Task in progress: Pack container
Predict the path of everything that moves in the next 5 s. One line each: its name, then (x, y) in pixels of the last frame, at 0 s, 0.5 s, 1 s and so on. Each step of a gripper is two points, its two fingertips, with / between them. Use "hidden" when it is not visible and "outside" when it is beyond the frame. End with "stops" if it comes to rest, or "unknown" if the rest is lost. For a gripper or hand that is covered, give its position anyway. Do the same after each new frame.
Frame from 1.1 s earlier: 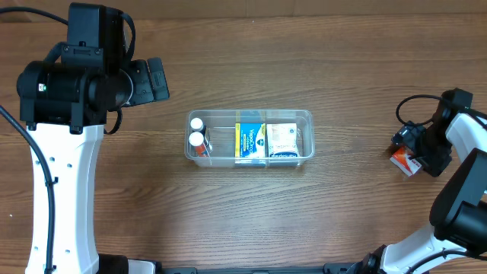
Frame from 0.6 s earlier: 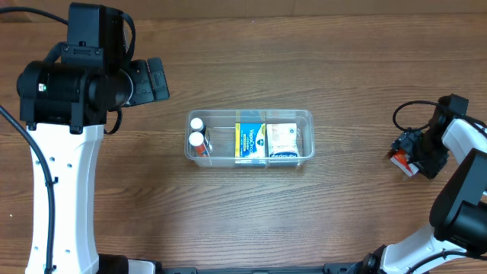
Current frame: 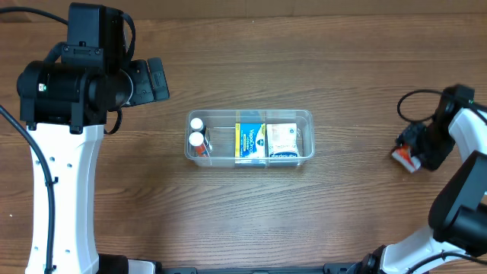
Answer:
red and white medicine box: (409, 158) (359, 96) (286, 127) (283, 141) stops
robot's left gripper: (110, 92)/(159, 81) (110, 91)/(159, 80) (110, 91)/(159, 80) (110, 91)/(159, 80) (110, 91)/(159, 80) (107, 78)/(158, 72) (101, 135)/(153, 132) (116, 167)/(162, 164) (121, 167)/(166, 164) (126, 168)/(169, 165) (130, 169)/(171, 167)
robot's right gripper: (399, 147)/(420, 163) (338, 104)/(366, 109) (274, 136)/(300, 134) (270, 141)/(300, 138) (335, 58)/(374, 68) (383, 60)/(422, 77) (371, 128)/(412, 142) (370, 143)/(410, 156) (370, 143)/(410, 157) (365, 145)/(406, 150) (344, 153)/(383, 147)

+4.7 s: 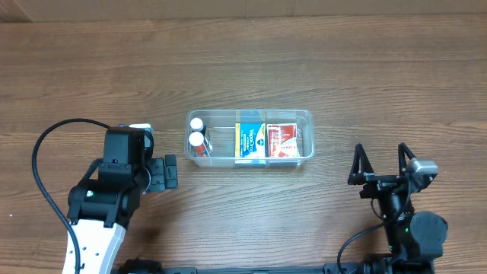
robot's left gripper: (128, 169)/(170, 166) (131, 170)/(172, 168) (131, 170)/(172, 168) (131, 170)/(172, 168) (127, 168)/(169, 165) (107, 154)/(152, 148) (107, 153)/(151, 148) (115, 166)/(157, 160) stops
robot's right gripper: (358, 146)/(399, 144) (339, 159)/(379, 151) stops

